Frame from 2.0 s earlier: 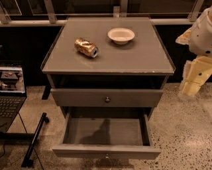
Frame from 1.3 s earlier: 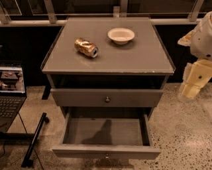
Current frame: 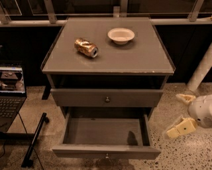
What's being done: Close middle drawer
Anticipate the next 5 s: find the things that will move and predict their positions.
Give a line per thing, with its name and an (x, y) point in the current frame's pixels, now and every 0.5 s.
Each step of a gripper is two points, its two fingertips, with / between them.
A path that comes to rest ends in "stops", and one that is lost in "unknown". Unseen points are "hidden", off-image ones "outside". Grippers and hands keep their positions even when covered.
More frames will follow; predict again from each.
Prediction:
robot gripper: (176, 96)/(165, 136) (168, 104)/(161, 126) (164, 112)/(160, 125) (163, 120)/(161, 128) (162, 128)/(162, 131) (162, 140)/(161, 142) (161, 149)/(160, 151) (161, 150)/(160, 152) (161, 152)/(161, 154) (161, 154)/(161, 156) (161, 156)/(160, 158)

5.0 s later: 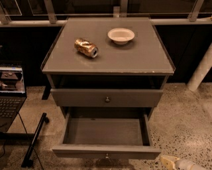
grey wooden drawer with knob: (107, 133) (107, 132) (107, 129) (107, 123) (107, 120) (107, 119) (107, 116) (107, 112) (107, 110) stops
robot gripper: (161, 156)/(160, 158) (158, 154)/(157, 156) (155, 149)/(155, 151) (152, 139)/(152, 141) (150, 134)/(150, 136) (149, 132)/(149, 135) (147, 129)/(146, 131) (144, 122)/(144, 125) (142, 117)/(141, 120) (140, 115)/(140, 117) (145, 122)/(144, 124)

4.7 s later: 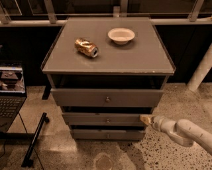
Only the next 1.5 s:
robot gripper: (140, 115)/(140, 118) (147, 125)/(146, 127) (149, 128)/(148, 130) (149, 128)/(148, 130)

